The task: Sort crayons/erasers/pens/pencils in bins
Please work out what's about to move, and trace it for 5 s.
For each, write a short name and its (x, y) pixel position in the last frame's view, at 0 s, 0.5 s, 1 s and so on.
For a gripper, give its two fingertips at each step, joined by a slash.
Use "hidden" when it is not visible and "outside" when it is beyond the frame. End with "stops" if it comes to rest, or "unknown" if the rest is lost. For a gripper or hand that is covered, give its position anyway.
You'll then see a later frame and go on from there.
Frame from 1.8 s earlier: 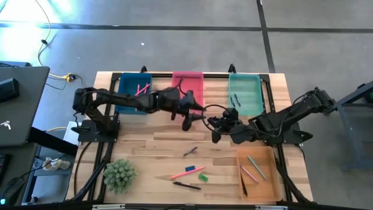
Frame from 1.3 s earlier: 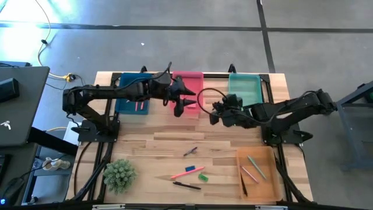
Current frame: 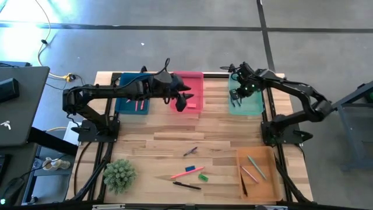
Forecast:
dark green crayon: (238, 100) (241, 103) (246, 105) (252, 105) (256, 104) hidden (256, 104) stops
robot's left gripper: (191, 89)/(194, 95) (167, 81)/(171, 87) (151, 83)/(155, 88) (155, 101)/(158, 106) stops
robot's right gripper: (238, 96)/(239, 96) (240, 103)/(241, 103) (239, 105)/(243, 104) (230, 101)/(234, 100) (211, 106)/(215, 104) (206, 124)/(208, 121) (208, 153)/(210, 149) (206, 169)/(208, 166) (202, 174)/(204, 171) (200, 172)/(203, 166) (202, 176)/(205, 171)

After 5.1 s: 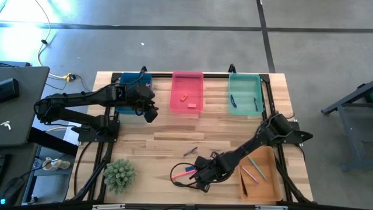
robot's left gripper: (155, 104)/(158, 109) (155, 104)/(158, 109) (155, 104)/(158, 109) (155, 104)/(158, 109) (154, 103)/(158, 108) (154, 103)/(158, 108) (154, 103)/(158, 108) (151, 105)/(154, 110) (150, 107)/(152, 113) (144, 103)/(147, 109) (140, 97)/(144, 102)
robot's right gripper: (203, 176)/(205, 171) (201, 179)/(204, 174) (202, 180)/(204, 175) (202, 180)/(205, 175) (209, 175)/(212, 171) (211, 174)/(214, 170) (210, 174)/(213, 170) (210, 173)/(212, 172) (202, 173)/(203, 171) (191, 150)/(192, 148) (185, 114)/(187, 113)

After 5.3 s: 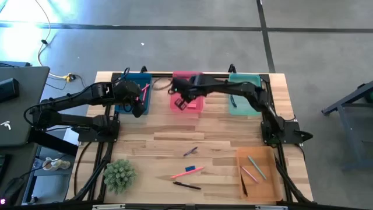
robot's left gripper: (140, 96)/(144, 101) (141, 96)/(145, 101) (141, 96)/(145, 101) (141, 96)/(145, 101) (141, 97)/(145, 102) (142, 97)/(145, 103) (155, 106)/(157, 112) (163, 116)/(164, 122) (168, 124)/(170, 132) (173, 149)/(175, 156) (175, 164)/(177, 172)
robot's right gripper: (186, 98)/(188, 96) (186, 97)/(187, 96) (185, 101)/(186, 100) (184, 102)/(188, 99) (183, 103)/(189, 98) (182, 123)/(185, 116) (193, 134)/(195, 125) (199, 123)/(202, 114) (208, 122)/(211, 113) (217, 123)/(221, 115) (218, 122)/(223, 115)

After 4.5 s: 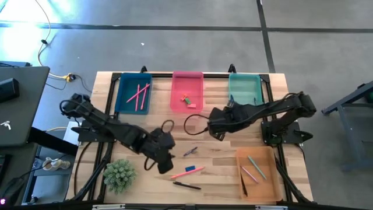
robot's left gripper: (173, 149)/(175, 156) (175, 164)/(177, 172) (173, 170)/(176, 176) (173, 173)/(176, 178) (174, 175)/(177, 182) (175, 174)/(177, 181) (174, 168)/(175, 176) (174, 172)/(175, 180) (175, 171)/(177, 179) (175, 172)/(175, 174) (173, 173)/(173, 173)

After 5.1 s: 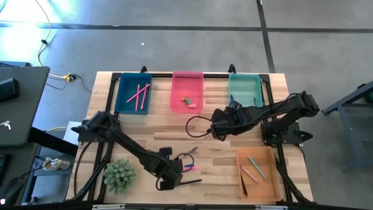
pink pencil: (182, 169) (171, 136) (147, 107) (140, 92) (135, 90) (135, 96) (137, 97) stops
robot's left gripper: (172, 170)/(172, 170) (163, 141)/(163, 141) (144, 114)/(144, 114) (133, 102)/(133, 102) (130, 99)/(131, 99) (131, 99)/(133, 100) (130, 99)/(134, 101) (132, 96)/(136, 98) (141, 83)/(144, 85) (144, 101)/(146, 103) (141, 112)/(143, 114)
robot's right gripper: (218, 122)/(223, 114) (218, 119)/(223, 112) (211, 121)/(216, 113) (196, 125)/(200, 117) (194, 119)/(199, 112) (194, 120)/(199, 113) (192, 121)/(197, 115) (185, 123)/(188, 116) (183, 123)/(186, 116) (189, 132)/(192, 124) (191, 153)/(192, 145)

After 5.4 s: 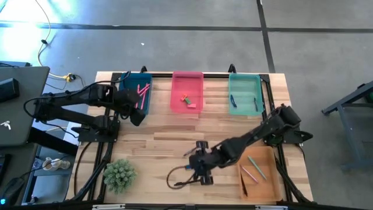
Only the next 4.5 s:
black pen: (188, 183) (188, 183) (188, 183) (188, 183) (188, 183) (189, 183) (194, 184) (205, 174) (218, 165) (230, 154)
robot's right gripper: (195, 170)/(194, 162) (197, 183)/(195, 175) (195, 187)/(194, 180) (197, 185)/(196, 178) (200, 183)/(199, 180) (201, 183)/(201, 183) (204, 184)/(204, 184) (214, 175)/(214, 175) (228, 165)/(229, 165) (239, 158)/(239, 157)

